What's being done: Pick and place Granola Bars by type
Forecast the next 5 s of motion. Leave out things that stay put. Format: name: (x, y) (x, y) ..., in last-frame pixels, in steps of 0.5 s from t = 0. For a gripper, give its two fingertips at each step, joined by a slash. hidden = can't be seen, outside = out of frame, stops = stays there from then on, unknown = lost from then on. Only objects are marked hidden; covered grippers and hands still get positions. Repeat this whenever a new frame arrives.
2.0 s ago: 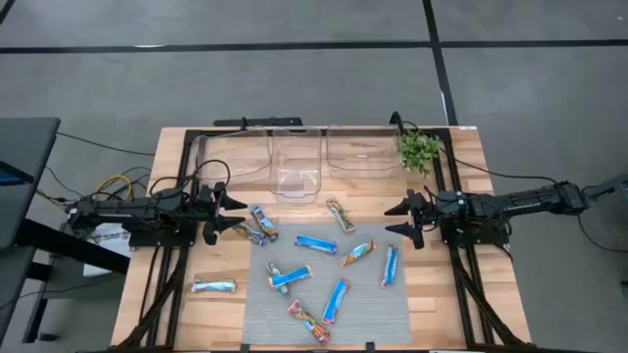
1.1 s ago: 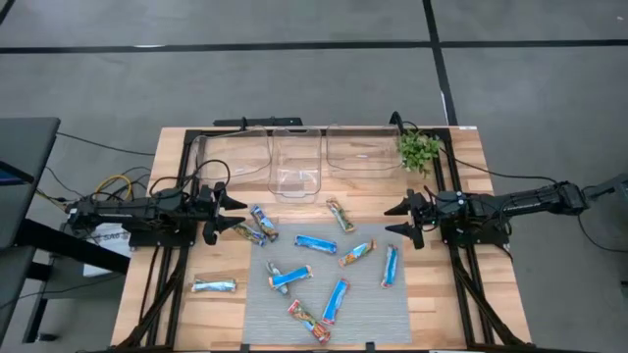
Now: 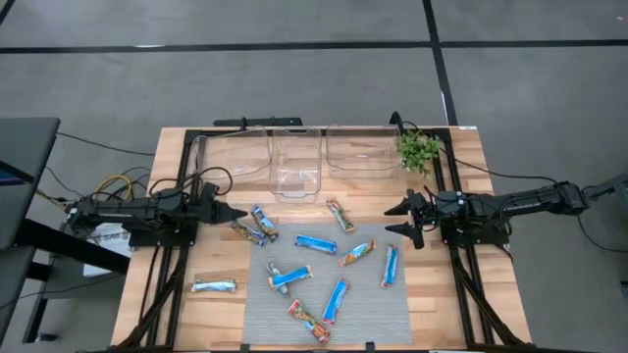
blue and brown granola bar: (248, 233) (248, 233) (248, 233) (248, 233) hidden hidden hidden (251, 229) (249, 223) (247, 207) (248, 149)
robot's left gripper: (248, 214)/(245, 214) (237, 220)/(237, 228) (233, 221)/(232, 232) (241, 222)/(235, 232) (250, 228)/(241, 241) (255, 229)/(246, 242) (250, 235)/(247, 240) (254, 236)/(252, 241) (258, 216)/(257, 221) (257, 205)/(258, 210) (252, 148)/(255, 150)

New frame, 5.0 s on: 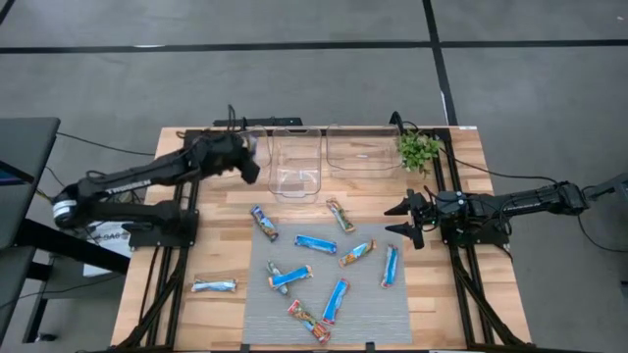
blue and brown granola bar: (248, 149) (237, 133) hidden (253, 162) stops
robot's left gripper: (252, 148)/(255, 150) (235, 133)/(239, 136) (236, 153)/(238, 156) (235, 154)/(240, 161) (236, 144)/(244, 151) (252, 145)/(258, 152) (260, 184)/(260, 196) (261, 248)/(253, 261) (263, 232)/(256, 244) (270, 223)/(264, 233) (271, 225)/(265, 235)

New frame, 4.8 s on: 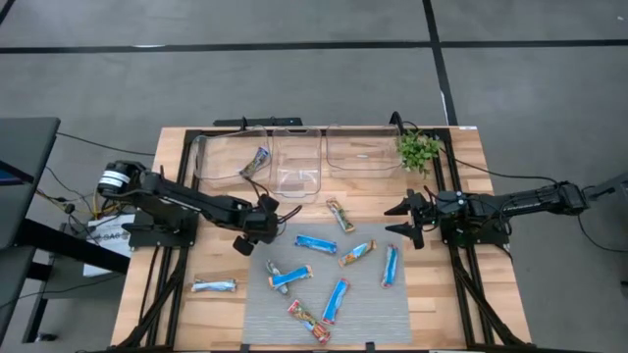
blue and brown granola bar: hidden hidden hidden (265, 211) (260, 197) (253, 168) (235, 123) (234, 129) (238, 148) (240, 160) (240, 162)
robot's left gripper: (271, 223)/(266, 233) (271, 226)/(266, 235) (270, 226)/(268, 229) (280, 208)/(280, 212) (273, 202)/(273, 207) (273, 163)/(274, 166) (239, 114)/(242, 116) (241, 129)/(244, 131) (239, 156)/(242, 158) (240, 155)/(246, 161) (249, 131)/(257, 137)

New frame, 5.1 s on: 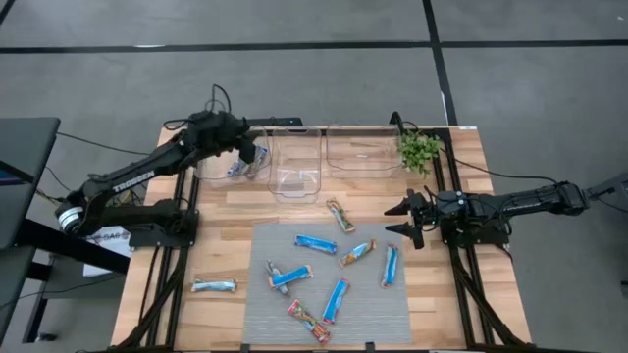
bright blue granola bar: (316, 244) (316, 244) (316, 244) (316, 244) (316, 244) (316, 244) (318, 242) (321, 240) (324, 238) (329, 222) (335, 205)
robot's left gripper: (250, 126)/(258, 132) (252, 123)/(258, 129) (282, 162)/(285, 171) (290, 230)/(286, 242) (291, 238)/(286, 250) (307, 232)/(304, 245) (310, 236)/(305, 249) (308, 236)/(305, 245) (314, 235)/(313, 240) (335, 219)/(334, 225) (326, 206)/(326, 212)

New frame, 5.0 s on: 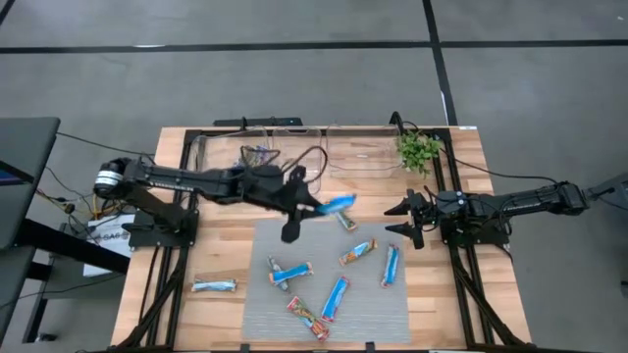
bright blue granola bar: (335, 205) (316, 134) (282, 92) (259, 114) (236, 136) (236, 146) (240, 155) (242, 169) stops
robot's left gripper: (326, 206)/(326, 212) (309, 139)/(311, 143) (278, 103)/(281, 105) (257, 123)/(261, 125) (225, 149)/(229, 152) (223, 153)/(227, 155) (228, 154)/(233, 158) (228, 153)/(235, 159) (247, 132)/(254, 138) (269, 144)/(269, 155) (256, 243)/(247, 255)

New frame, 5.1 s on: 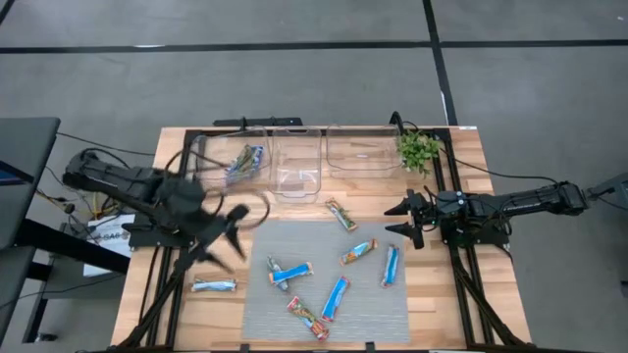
silver and blue granola bar: (214, 285) (214, 285) (214, 285) (214, 285) (214, 285) (214, 285) (214, 285) (214, 285) (215, 284) (232, 280) (258, 269)
robot's left gripper: (246, 261)/(234, 273) (235, 277)/(223, 287) (243, 263)/(237, 274) (233, 259)/(230, 270) (221, 267)/(221, 278) (209, 274)/(208, 284) (214, 276)/(212, 290) (217, 276)/(215, 292) (218, 276)/(217, 285) (236, 278)/(235, 282) (267, 266)/(266, 271)

